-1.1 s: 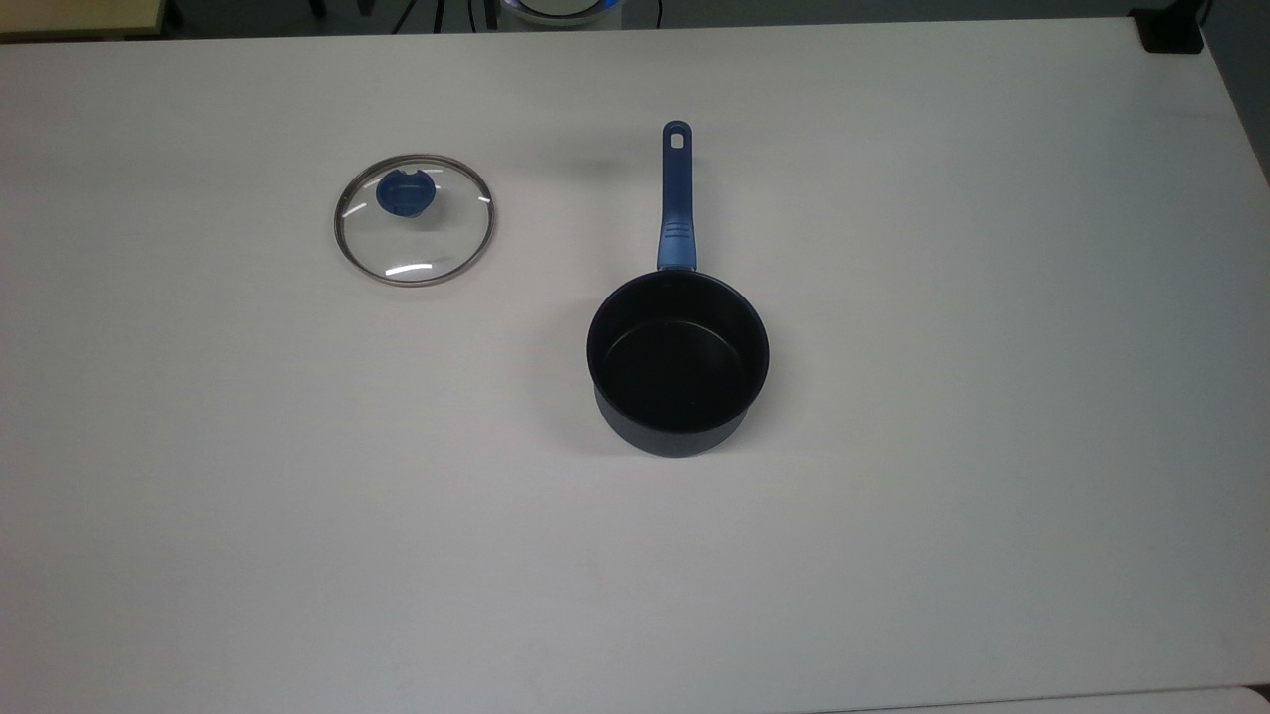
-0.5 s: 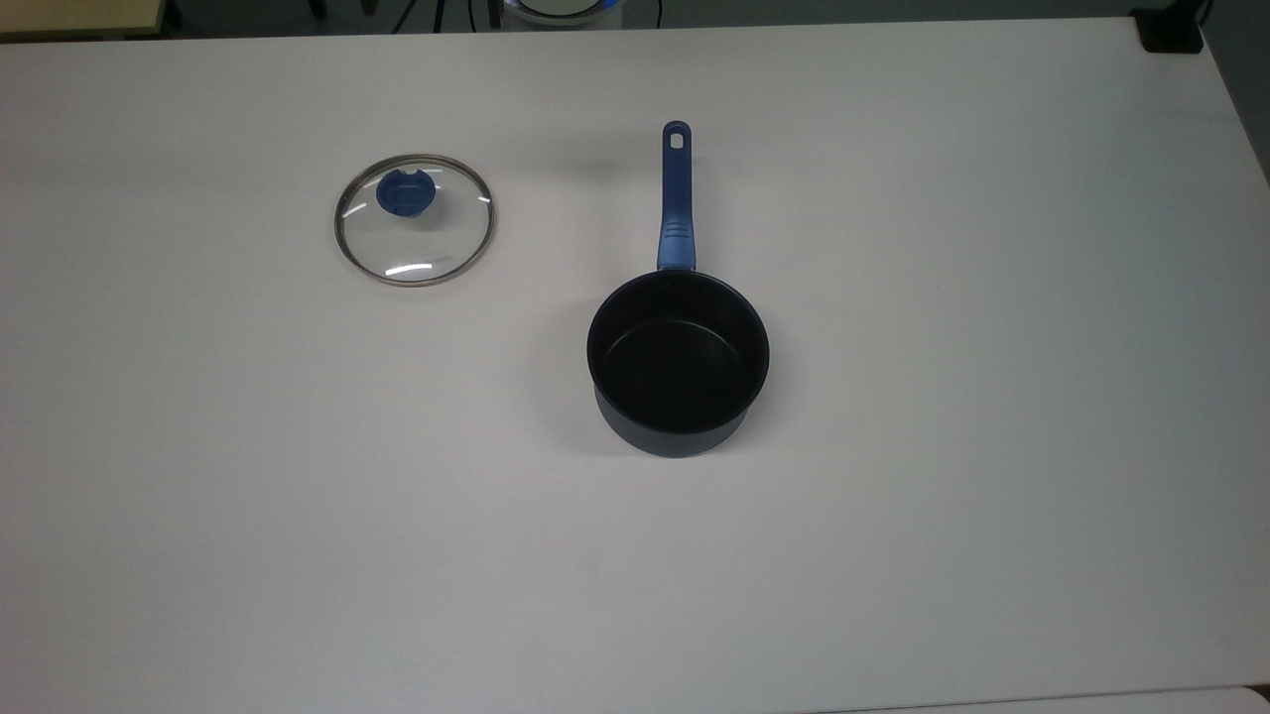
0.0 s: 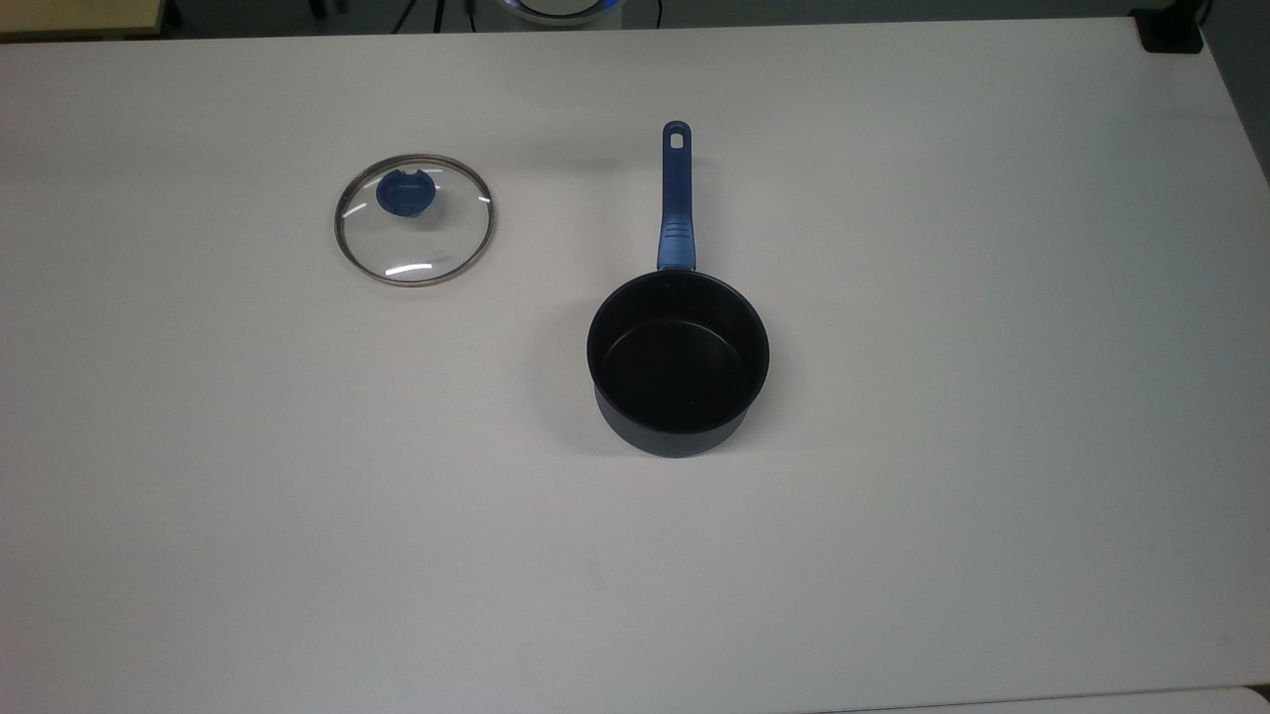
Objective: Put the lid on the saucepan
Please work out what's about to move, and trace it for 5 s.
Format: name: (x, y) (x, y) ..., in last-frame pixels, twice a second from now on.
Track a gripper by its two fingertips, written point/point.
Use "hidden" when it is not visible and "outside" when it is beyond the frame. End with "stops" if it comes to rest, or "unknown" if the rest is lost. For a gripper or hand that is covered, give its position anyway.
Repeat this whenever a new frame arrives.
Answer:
glass lid with blue knob: (415, 218) (415, 218) (415, 218) (415, 218) (416, 220) (430, 225) (497, 251) (618, 314) (651, 330) (673, 341) (679, 351)
black two-finger gripper: outside (274, 115)/(377, 111) (311, 146)/(406, 141) (356, 187)/(440, 183) (371, 202)/(447, 204) (390, 202)/(458, 213) (458, 214)/(532, 237) (588, 270)/(655, 299) (622, 287)/(681, 322) (647, 297)/(702, 337) (641, 296)/(710, 345)

